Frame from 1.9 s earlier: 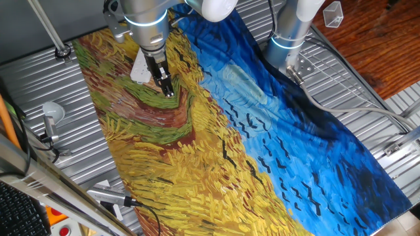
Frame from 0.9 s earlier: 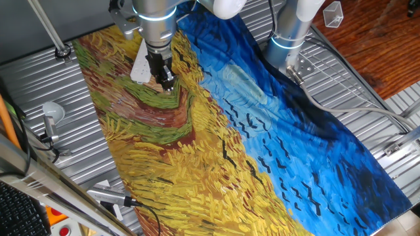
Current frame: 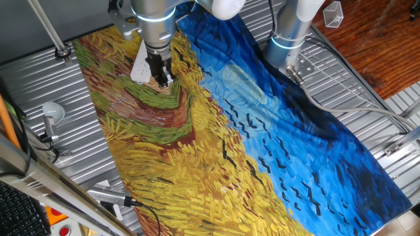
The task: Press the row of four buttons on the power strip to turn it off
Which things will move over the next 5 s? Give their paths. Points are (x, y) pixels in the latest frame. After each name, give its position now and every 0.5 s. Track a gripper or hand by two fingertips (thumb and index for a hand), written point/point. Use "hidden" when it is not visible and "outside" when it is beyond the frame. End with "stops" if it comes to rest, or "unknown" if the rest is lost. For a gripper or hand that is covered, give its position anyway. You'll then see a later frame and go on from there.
black robot gripper: (163, 87)/(167, 86) (163, 87)/(167, 86) (163, 87)/(167, 87) (158, 79)/(162, 79) (153, 70)/(157, 71) (152, 65)/(155, 66) (152, 64)/(155, 65) (152, 63)/(155, 64) (152, 49)/(160, 50) (149, 44)/(161, 46) (149, 43)/(161, 45)

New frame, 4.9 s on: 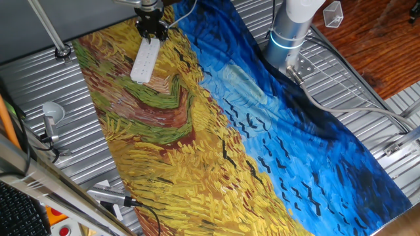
human hand: outside outside outside outside outside (348, 5)/(349, 16) (343, 9)/(344, 19) (368, 8)/(368, 16) (392, 23)/(389, 32) (405, 51)/(399, 61) outside

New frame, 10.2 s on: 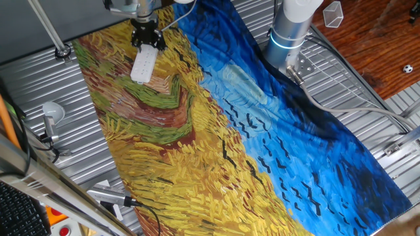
black robot gripper: (140, 52)/(160, 54) (140, 55)/(161, 58) (140, 55)/(160, 58) (140, 55)/(160, 58) (140, 55)/(160, 58) (140, 55)/(160, 58) (141, 56)/(160, 58) (140, 55)/(159, 58) (139, 54)/(159, 57) (137, 60)/(157, 63) (138, 64)/(158, 66)

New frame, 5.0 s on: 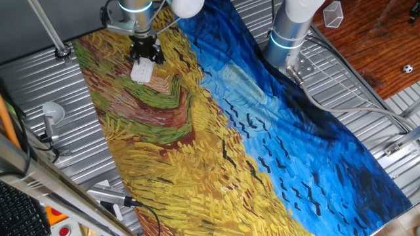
black robot gripper: (138, 64)/(158, 66) (138, 64)/(158, 66) (138, 64)/(158, 66) (138, 64)/(158, 66) (138, 64)/(158, 66) (138, 64)/(158, 66) (137, 62)/(157, 65) (133, 68)/(154, 71) (133, 71)/(154, 74) stops

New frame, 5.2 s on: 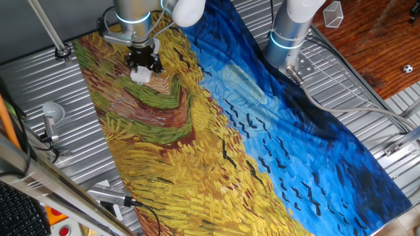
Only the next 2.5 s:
black robot gripper: (136, 72)/(157, 75) (136, 72)/(157, 75) (136, 72)/(157, 75) (135, 67)/(154, 69) (136, 67)/(151, 69) (137, 73)/(151, 75)

